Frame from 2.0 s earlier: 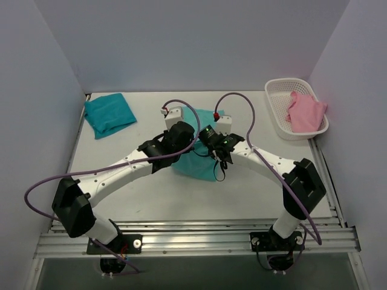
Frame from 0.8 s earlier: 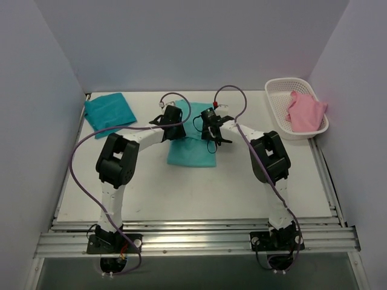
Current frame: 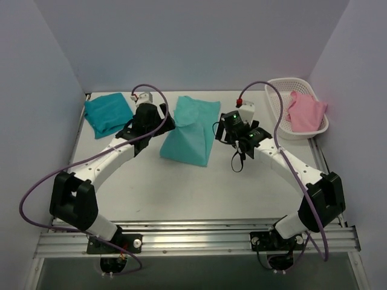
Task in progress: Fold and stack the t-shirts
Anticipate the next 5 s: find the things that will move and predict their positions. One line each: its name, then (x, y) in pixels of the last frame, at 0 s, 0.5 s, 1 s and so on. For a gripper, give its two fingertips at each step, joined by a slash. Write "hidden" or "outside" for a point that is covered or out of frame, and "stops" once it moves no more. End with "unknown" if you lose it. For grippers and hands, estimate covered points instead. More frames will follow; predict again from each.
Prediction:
robot's left gripper: (156, 128)/(173, 122) (173, 129)/(189, 126) (170, 125)/(185, 122) (166, 127)/(181, 123) (159, 115)/(173, 110) (154, 113)/(168, 108) (140, 113)/(157, 107) (155, 150)/(172, 145) (157, 161)/(172, 154) (159, 162)/(173, 153) (161, 159)/(173, 152)
robot's right gripper: (222, 134)/(243, 138) (208, 138)/(227, 141) (193, 140)/(194, 140) (184, 132)/(185, 132) (187, 142)/(188, 142) (190, 142)/(191, 142) (204, 149)/(211, 150) (213, 145)/(228, 148) (217, 164)/(229, 167) (209, 165)/(220, 167) (207, 161)/(213, 162)

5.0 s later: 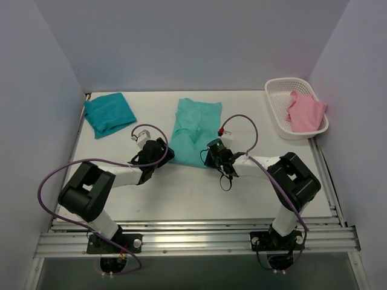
light teal t-shirt: (195, 134) (195, 134) (192, 145) (189, 159) (187, 160) (187, 151) (184, 140) (175, 123) (172, 116) stops
robot's left gripper: (161, 159)/(172, 152) (169, 159)/(169, 158) (172, 165)/(172, 165) (160, 173)/(160, 173) (164, 166)/(164, 166) (165, 145)/(165, 145) (162, 137)/(162, 137) (152, 110)/(161, 101) (145, 97)/(157, 87) (143, 136)/(153, 123) (169, 147)/(175, 133)
robot's right gripper: (207, 161)/(212, 162) (210, 161)/(211, 162) (213, 167)/(214, 167) (214, 180)/(215, 181) (213, 167)/(214, 167) (208, 146)/(209, 146) (203, 134)/(204, 135) (195, 102)/(211, 109) (201, 86)/(219, 92) (215, 124)/(233, 132) (237, 130)/(256, 139)

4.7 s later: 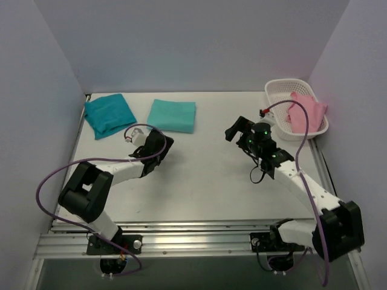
light teal t-shirt: (172, 116) (172, 116) (171, 115) (169, 106) (174, 98) (145, 102) (129, 106) (115, 109) (104, 117) (99, 124) (99, 124)
robot's left gripper: (162, 152)/(170, 138) (172, 139)/(176, 125) (176, 128)/(178, 113) (170, 119)/(170, 119) (167, 96)/(167, 96) (136, 101)/(136, 101) (120, 107)/(120, 107) (104, 95)/(104, 95) (92, 131)/(101, 123) (75, 135)/(86, 121) (82, 120)/(96, 105)
robot's right gripper: (227, 130)/(245, 139) (245, 138)/(265, 146) (248, 141)/(270, 148) (248, 141)/(270, 149) (247, 142)/(268, 149) (253, 147)/(273, 153) (252, 149)/(272, 154) (249, 151)/(269, 155) (245, 152)/(265, 155) (244, 153)/(263, 156) (240, 152)/(259, 156)

